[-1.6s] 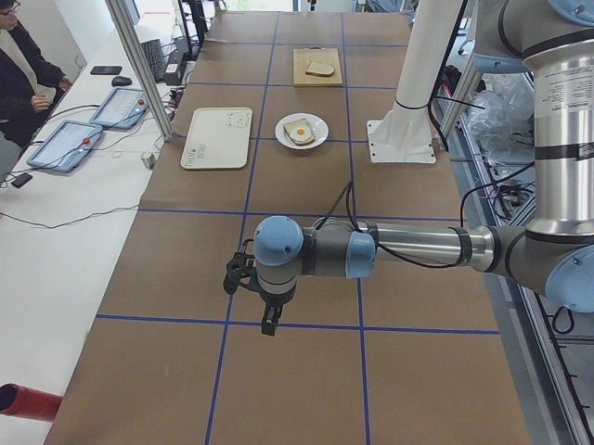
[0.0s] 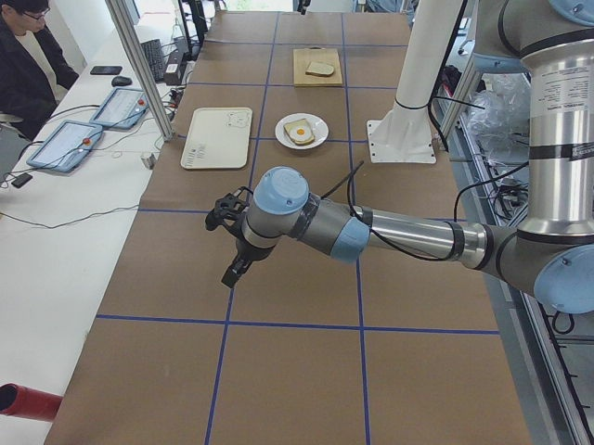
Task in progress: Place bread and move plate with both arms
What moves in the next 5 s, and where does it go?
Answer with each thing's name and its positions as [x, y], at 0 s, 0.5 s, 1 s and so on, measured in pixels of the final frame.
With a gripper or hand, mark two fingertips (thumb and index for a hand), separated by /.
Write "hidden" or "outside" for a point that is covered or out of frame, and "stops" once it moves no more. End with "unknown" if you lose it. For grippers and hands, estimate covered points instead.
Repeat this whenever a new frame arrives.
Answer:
plain bread slice: [320, 69] [320, 69] [320, 69] [320, 69] [320, 69] [321, 68] [322, 68] [321, 67] [316, 65] [305, 67] [293, 71]
left gripper: [227, 287]/[229, 282] [231, 290]/[233, 284] [234, 292]/[236, 287] [236, 294]/[238, 288] stops
right gripper: [302, 14]/[304, 14] [304, 32]/[307, 32] [307, 50]/[309, 51] [310, 61]/[312, 62] [313, 62]/[315, 64] [314, 61]/[315, 62] [314, 59]/[316, 61] [314, 58]/[315, 59] [308, 54]/[310, 55] [298, 54]/[300, 55] [288, 57]/[290, 58]
human hand on the right: outside outside outside outside [33, 31]/[36, 24] [34, 32]/[37, 25] [36, 33]/[39, 26] [39, 34]/[43, 29] [52, 38]/[58, 39] [70, 52]/[78, 52] [89, 68]/[97, 66]

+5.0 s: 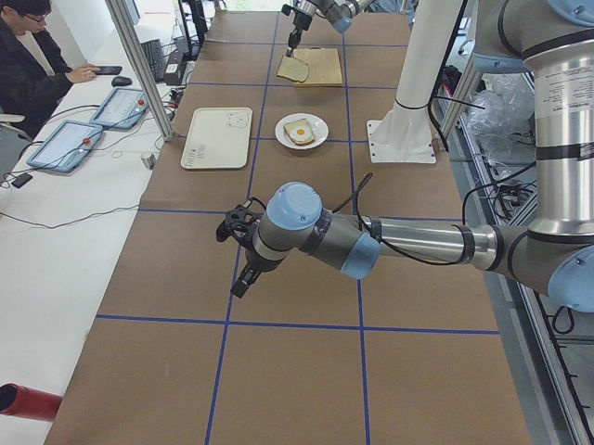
plain bread slice: [293, 70] [291, 89] [288, 108] [292, 123] [295, 129] stops
left gripper: [237, 298]/[239, 292] [237, 300]/[239, 294] [237, 303]/[239, 297] [238, 304]/[239, 298] [238, 304]/[239, 298] [235, 296]/[236, 291] [237, 274]/[238, 268] [257, 233]/[258, 229] [276, 193]/[278, 189] [294, 160]/[296, 156] [301, 151]/[303, 148]
right gripper: [288, 56]/[290, 57] [288, 74]/[290, 75] [289, 92]/[290, 93] [294, 107]/[296, 108] [297, 110]/[300, 112] [291, 100]/[295, 103] [286, 81]/[289, 84] [291, 55]/[294, 57] [297, 29]/[300, 31] [302, 8]/[304, 9] outside

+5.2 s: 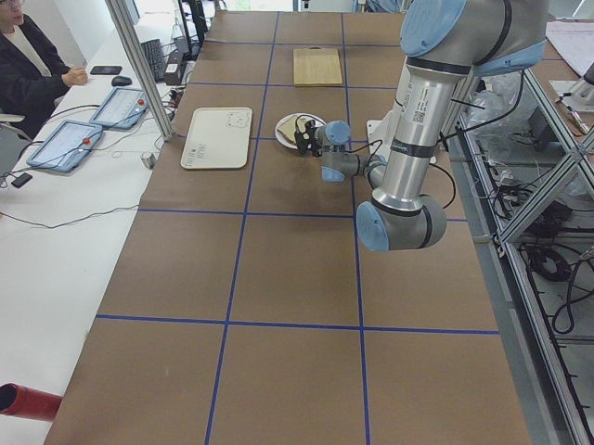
plain bread slice: [295, 130] [295, 129] [294, 128] [294, 128] [295, 127] [295, 125] [289, 112] [261, 111] [227, 113] [216, 122] [212, 133]
white round plate: [302, 131] [301, 130] [301, 130] [301, 130] [301, 128] [302, 127] [296, 112] [267, 111] [231, 113] [219, 122] [215, 132]
toast with fried egg: [299, 132] [299, 131] [298, 131] [298, 131] [298, 129] [298, 128] [291, 115] [263, 113] [228, 116] [217, 125] [213, 135]
left gripper: [304, 146]/[306, 144] [306, 146]/[307, 142] [307, 145]/[308, 141] [308, 144]/[309, 140] [310, 142]/[310, 139] [311, 140]/[311, 137] [307, 128]/[307, 126] [281, 125]/[281, 122] [250, 124]/[250, 122] [240, 131]/[240, 128] [237, 140]/[237, 137]

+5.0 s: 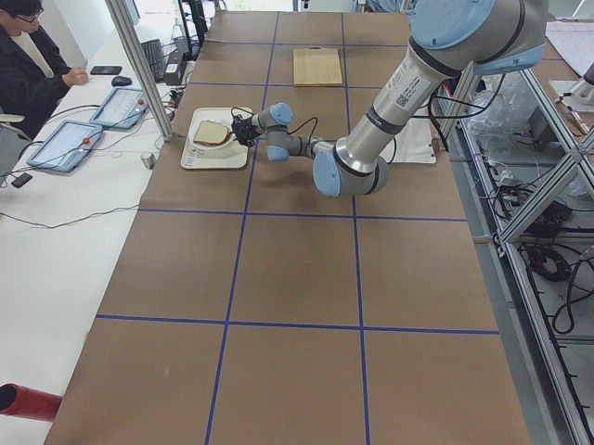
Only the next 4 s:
left gripper: [237, 140]/[237, 136] [245, 144]/[246, 142] [253, 149]/[256, 147] [250, 186]/[254, 183] [244, 235]/[247, 232] [237, 285]/[239, 280] [245, 312]/[247, 307] [262, 326]/[264, 321] [266, 328]/[268, 323]
human hand on the left: [82, 71]/[87, 75] [82, 71]/[87, 75] [82, 71]/[87, 75] [82, 71]/[87, 75] [82, 71]/[87, 75] [82, 71]/[87, 74] [76, 73]/[81, 76] [66, 77]/[71, 80] [44, 95]/[53, 104]
human hand on the right: [78, 69]/[84, 68] [78, 69]/[84, 68] [78, 69]/[84, 68] [78, 69]/[84, 68] [78, 69]/[84, 68] [78, 69]/[84, 68] [75, 68]/[81, 68] [70, 66]/[76, 69] [63, 42]/[69, 45]

